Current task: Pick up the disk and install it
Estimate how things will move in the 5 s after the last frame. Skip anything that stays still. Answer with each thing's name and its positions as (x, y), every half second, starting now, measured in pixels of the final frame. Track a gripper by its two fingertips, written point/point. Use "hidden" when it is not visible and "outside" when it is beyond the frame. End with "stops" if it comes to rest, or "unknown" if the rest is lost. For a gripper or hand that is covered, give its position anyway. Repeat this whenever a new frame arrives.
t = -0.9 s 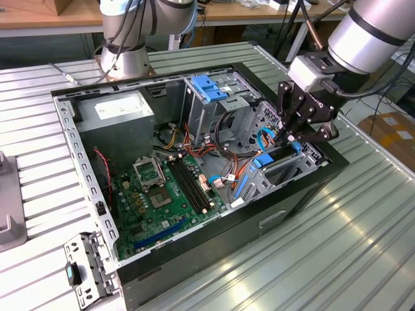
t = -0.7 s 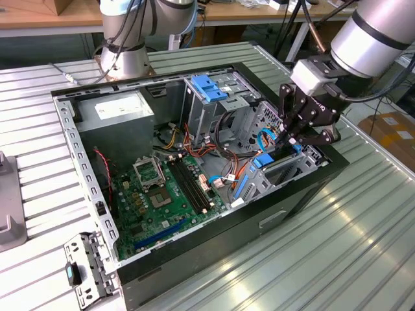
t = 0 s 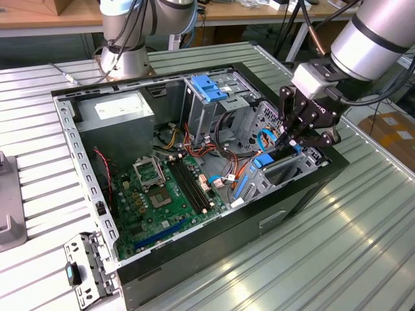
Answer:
gripper: (282, 143)/(284, 146) (283, 143)/(285, 146) (282, 144)/(285, 147) (281, 146)/(284, 149) (281, 147)/(283, 150) (280, 149)/(282, 152) (279, 148)/(283, 153) (283, 141)/(287, 146) (286, 138)/(286, 138) (293, 134)/(293, 135) (299, 133)/(299, 133)

